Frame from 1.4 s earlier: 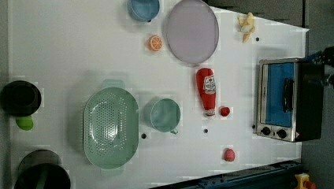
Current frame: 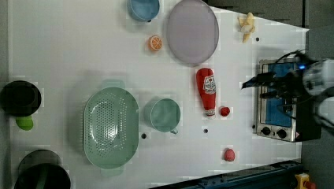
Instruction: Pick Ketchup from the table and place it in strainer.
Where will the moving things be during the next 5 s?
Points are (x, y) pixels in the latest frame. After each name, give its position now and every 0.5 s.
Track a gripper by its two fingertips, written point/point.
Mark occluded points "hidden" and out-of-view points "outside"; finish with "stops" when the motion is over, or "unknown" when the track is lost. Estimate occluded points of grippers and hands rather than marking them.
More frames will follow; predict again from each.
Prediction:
red ketchup bottle: (207, 90) (207, 90) (207, 90) (207, 90) (207, 88) (207, 91) (228, 90) (253, 90) (208, 106) (149, 124) (116, 123)
black two-finger gripper: (242, 87)/(260, 96) (224, 83)/(242, 86) (207, 89)/(224, 89) (198, 97)/(214, 96) (199, 94)/(213, 94) (199, 95)/(213, 94) (220, 94)/(234, 95) (241, 94)/(256, 96) (196, 110)/(211, 112) (136, 127)/(152, 128) (112, 127)/(130, 127)

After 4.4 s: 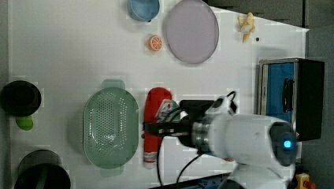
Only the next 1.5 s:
red ketchup bottle: (157, 124) (118, 123) (110, 124) (110, 124)
black two-finger gripper: (144, 127)/(159, 128) (110, 128)/(126, 128) (125, 121)/(146, 122) (177, 100)/(198, 105)

